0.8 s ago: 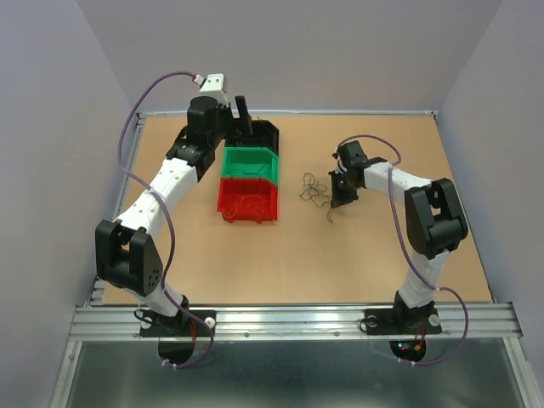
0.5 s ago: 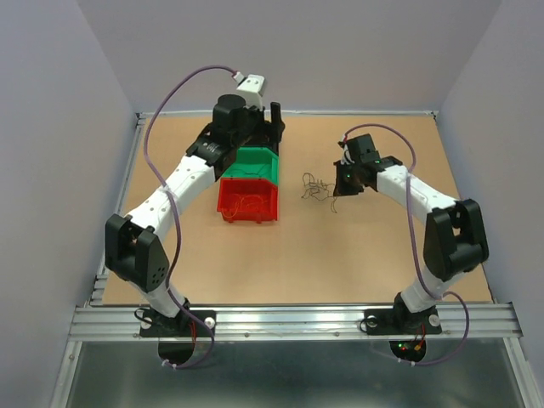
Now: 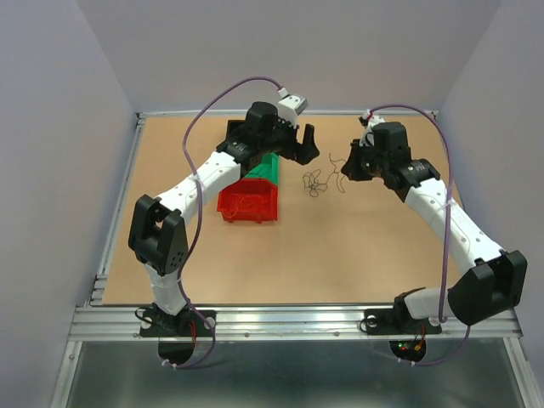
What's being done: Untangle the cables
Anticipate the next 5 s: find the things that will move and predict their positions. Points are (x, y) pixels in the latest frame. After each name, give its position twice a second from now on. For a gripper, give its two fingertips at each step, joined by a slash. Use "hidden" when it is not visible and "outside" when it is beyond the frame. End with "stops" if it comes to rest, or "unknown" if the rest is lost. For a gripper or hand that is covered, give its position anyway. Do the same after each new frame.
thin brown cable: (332, 173) (300, 114) (274, 107) (258, 125) (251, 137) (252, 144) stops
thin dark looped cable: (314, 184) (314, 184) (314, 184) (314, 184) (314, 184) (314, 184) (314, 184) (314, 184) (314, 184) (317, 184) (304, 154)
green bin: (250, 165) (250, 165) (250, 165) (250, 165) (249, 167) (248, 172) stops
red bin: (247, 200) (247, 200) (247, 200) (247, 200) (246, 202) (244, 209) stops
robot's left gripper: (297, 141)/(319, 152) (240, 118)/(266, 118) (208, 135)/(237, 132) (196, 154)/(226, 150) (192, 160)/(223, 156) (192, 157)/(224, 154) (192, 148)/(224, 146) (196, 153)/(227, 151) (205, 154)/(236, 155) (207, 138)/(239, 138) (206, 138)/(238, 139)
robot's right gripper: (341, 168)/(341, 168) (317, 94)/(317, 94) (283, 103)/(283, 103) (252, 128)/(252, 128) (253, 139)/(253, 139) (259, 151)/(261, 152) (255, 137)/(270, 140) (294, 142)/(319, 146) (309, 187)/(334, 189) (308, 187)/(329, 185) (311, 171)/(311, 171)

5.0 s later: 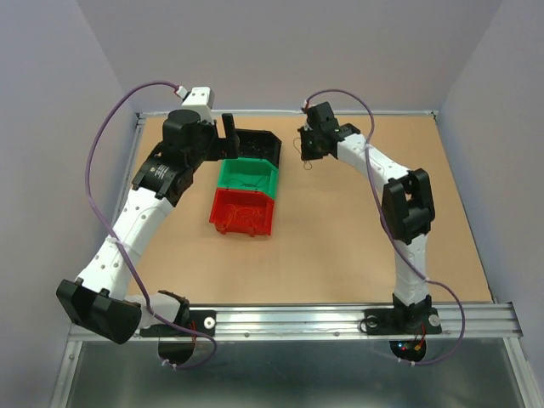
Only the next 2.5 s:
thin dark looped cable: (303, 152) (252, 142) (247, 164) (249, 179) stops
robot's left gripper: (206, 138)/(238, 139) (203, 138)/(236, 139) (203, 139)/(235, 140) (204, 146)/(236, 146) (191, 177)/(220, 174) (190, 196)/(215, 189)
robot's right gripper: (302, 157)/(302, 157) (253, 141)/(253, 141) (241, 176)/(252, 172) (263, 167)/(284, 159) (341, 197)/(370, 197) (355, 204)/(383, 212)

